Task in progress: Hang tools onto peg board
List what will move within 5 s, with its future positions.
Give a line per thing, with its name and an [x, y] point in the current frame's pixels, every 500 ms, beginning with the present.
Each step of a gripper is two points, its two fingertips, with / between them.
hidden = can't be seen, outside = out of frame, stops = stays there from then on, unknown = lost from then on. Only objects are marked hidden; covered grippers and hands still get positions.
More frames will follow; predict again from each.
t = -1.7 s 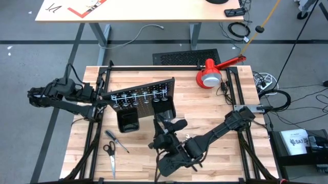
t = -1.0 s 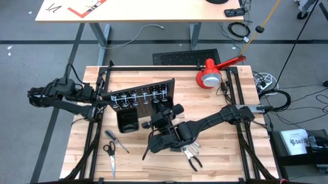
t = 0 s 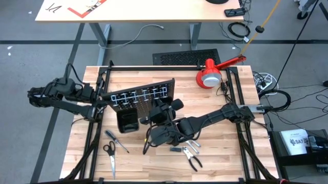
robot's right gripper: [155, 93]/[155, 93] [155, 92]/[155, 92] [154, 97]/[154, 97] [152, 101]/[152, 101] [152, 101]/[152, 101] [152, 100]/[152, 100] [152, 96]/[152, 96] [150, 102]/[152, 101] [147, 117]/[156, 110] [157, 116]/[159, 114] [162, 107]/[166, 103]

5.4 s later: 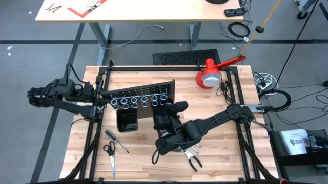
robot's right gripper: [160, 101]/[163, 98] [160, 102]/[160, 102] [162, 97]/[162, 97] [160, 96]/[161, 96] [161, 93]/[161, 93] [161, 89]/[161, 89] [159, 90]/[162, 88] [157, 94]/[167, 88] [156, 94]/[166, 89] [156, 93]/[163, 87] [158, 92]/[162, 87]

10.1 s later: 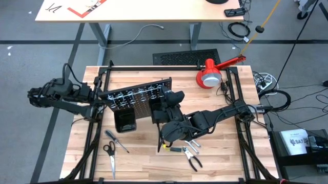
robot's left gripper: [117, 100]/[116, 103] [117, 97]/[117, 99] [117, 96]/[117, 99] [118, 100]/[117, 106] [106, 94]/[104, 101] [89, 91]/[87, 95] [93, 94]/[93, 94] [94, 91]/[94, 91] [95, 89]/[95, 89] [97, 89]/[97, 90] [108, 97]/[108, 97]
robot's right gripper: [160, 92]/[162, 86] [160, 95]/[162, 89] [160, 97]/[164, 91] [160, 101]/[164, 95] [160, 106]/[165, 100] [168, 111]/[168, 110] [183, 117]/[183, 117] [159, 130]/[159, 130] [142, 117]/[142, 117] [195, 97]/[195, 97] [203, 107]/[203, 107]

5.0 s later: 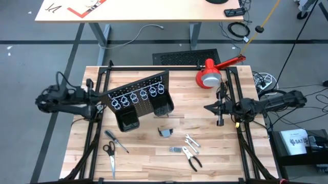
robot's left gripper: [108, 97]/[108, 97] [114, 99]/[114, 99] [121, 99]/[121, 99] [129, 104]/[129, 104] [130, 110]/[130, 110] [130, 112]/[130, 112] [131, 113]/[131, 113] stops
robot's right gripper: [203, 107]/[203, 107] [203, 111]/[203, 111] [203, 111]/[203, 111] [203, 111]/[203, 111] [203, 114]/[203, 114] stops

